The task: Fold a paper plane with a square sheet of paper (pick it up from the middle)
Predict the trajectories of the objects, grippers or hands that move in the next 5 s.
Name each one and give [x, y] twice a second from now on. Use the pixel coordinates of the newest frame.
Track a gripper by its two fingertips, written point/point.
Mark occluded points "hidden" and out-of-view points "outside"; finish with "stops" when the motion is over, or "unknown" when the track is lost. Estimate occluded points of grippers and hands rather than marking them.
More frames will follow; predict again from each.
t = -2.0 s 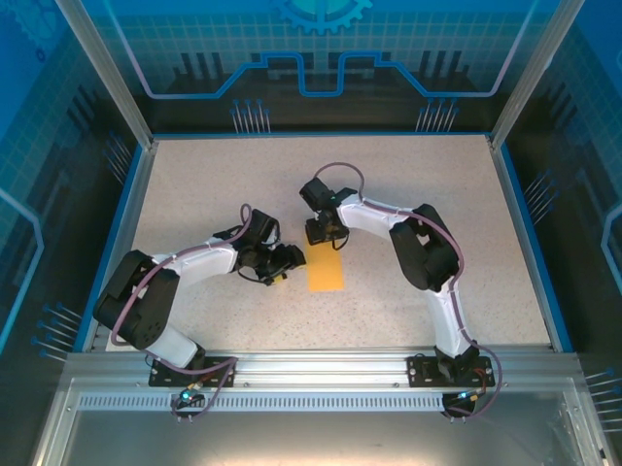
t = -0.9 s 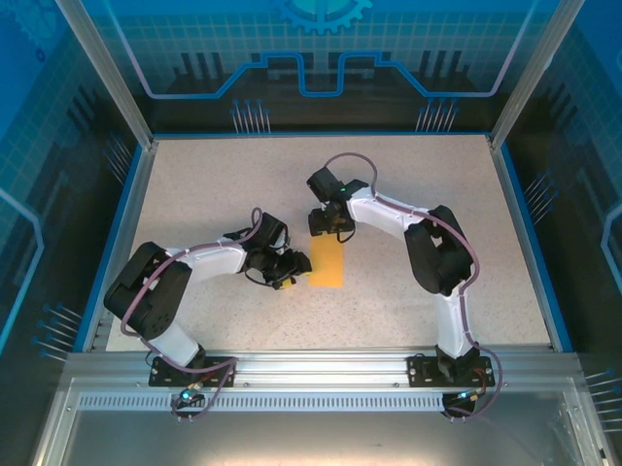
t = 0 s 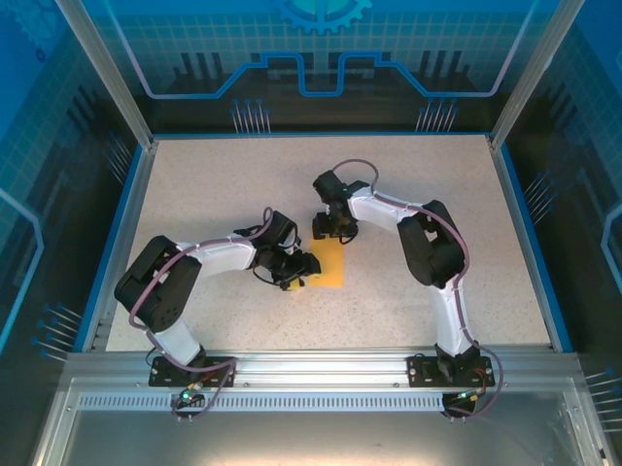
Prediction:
orange folded paper: [326, 256] [326, 256] [326, 256] [326, 256] [327, 256] [327, 255] [326, 253] [326, 254] [321, 250] [317, 247] [286, 230]
robot's left gripper: [303, 285]/[318, 276] [304, 286]/[321, 279] [309, 282]/[325, 275] [306, 280]/[324, 274] [310, 280]/[328, 275] [315, 275]/[332, 270] [318, 254]/[333, 249] [316, 257]/[328, 253] [316, 264]/[317, 264] [305, 258]/[306, 258] [282, 238]/[282, 237]
robot's right gripper: [321, 237]/[339, 236] [321, 236]/[339, 236] [321, 236]/[339, 236] [321, 236]/[339, 236] [321, 236]/[339, 236] [321, 236]/[339, 236] [321, 236]/[339, 236] [321, 236]/[339, 236] [321, 234]/[338, 235] [323, 229]/[336, 230] [327, 214]/[343, 215]

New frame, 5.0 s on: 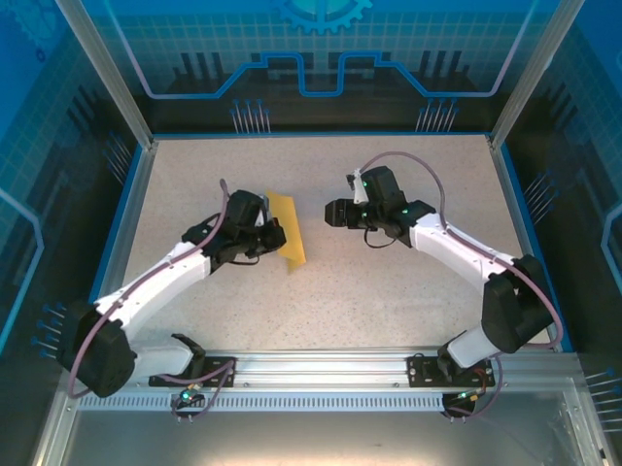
orange folded paper: [286, 230] [278, 246] [295, 254] stops
robot's left gripper: [282, 238]/[283, 238] [285, 248]/[285, 248] [287, 265]/[288, 265] [283, 266]/[291, 263] [293, 262]/[302, 258] [297, 258]/[304, 255] stops
robot's right gripper: [327, 214]/[343, 215] [325, 220]/[341, 221] [300, 240]/[309, 240] [299, 251]/[304, 251] [300, 250]/[306, 251] [304, 245]/[310, 247] [311, 246]/[321, 248] [309, 257]/[315, 258] [311, 254]/[311, 254] stops

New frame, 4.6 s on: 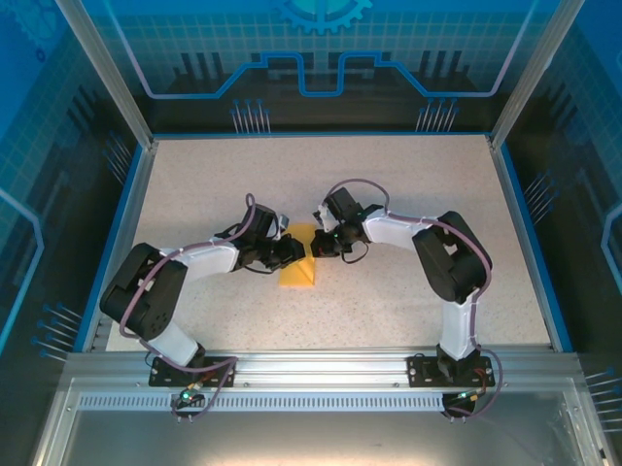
robot's right gripper: [313, 255]/[313, 255] [314, 256]/[315, 256] [313, 254]/[313, 254] [314, 256]/[314, 256] [314, 256]/[314, 256] [313, 256]/[314, 256] [313, 255]/[314, 255] [312, 255]/[313, 255] [310, 253]/[315, 253] [309, 260]/[312, 260] [305, 276]/[306, 276]

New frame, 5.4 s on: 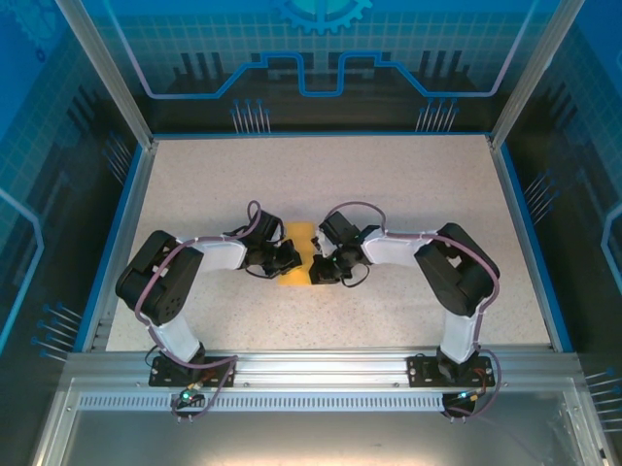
robot's left gripper: [298, 266]/[299, 266] [298, 265]/[299, 265] [297, 264]/[298, 263] [289, 257]/[290, 256] [277, 240]/[280, 238] [296, 252]/[298, 251] [290, 259]/[291, 258] stops
robot's right gripper: [312, 283]/[313, 283] [308, 277]/[309, 277] [309, 278]/[310, 278] [310, 278]/[311, 278] [311, 280]/[312, 280] [311, 280]/[312, 280] [312, 279]/[313, 279] [293, 267]/[294, 267] [296, 272]/[297, 272] [305, 280]/[306, 280] [312, 282]/[313, 282]

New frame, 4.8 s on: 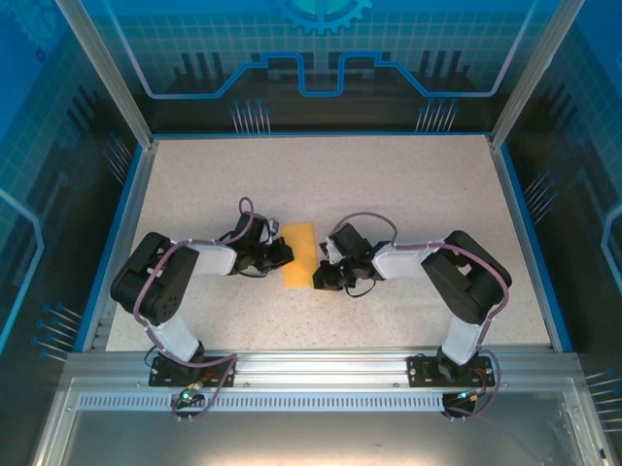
robot's right gripper: [314, 286]/[315, 286] [301, 271]/[302, 271] [315, 282]/[316, 282] [319, 270]/[320, 270] [306, 252]/[308, 252] [311, 254]/[314, 254] [312, 255]/[315, 255] [312, 253]/[315, 254] [312, 253]/[315, 253] [313, 253]/[316, 253] [322, 234]/[336, 236]

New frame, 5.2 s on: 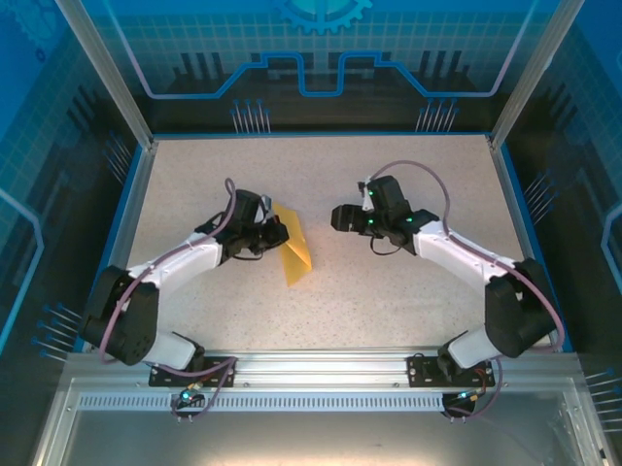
orange folded paper: [292, 244] [255, 230] [261, 231] [287, 238] [308, 243] [309, 245] [310, 246] [310, 246] [311, 246] stops
robot's left gripper: [286, 236]/[287, 236] [265, 219]/[265, 219] [280, 229]/[281, 229] [305, 241]/[313, 244] [317, 225]/[337, 226] [284, 248]/[301, 242] [289, 263]/[305, 257] [291, 261]/[308, 255] [284, 266]/[302, 261] [293, 267]/[309, 262] [300, 251]/[309, 248]
robot's right gripper: [335, 219]/[357, 221] [359, 225]/[389, 231] [370, 227]/[400, 236] [377, 233]/[406, 246] [366, 233]/[393, 245] [317, 252]/[343, 259] [317, 249]/[342, 257] [323, 249]/[349, 256] [324, 248]/[349, 257] [324, 250]/[348, 258] [325, 257]/[347, 266]

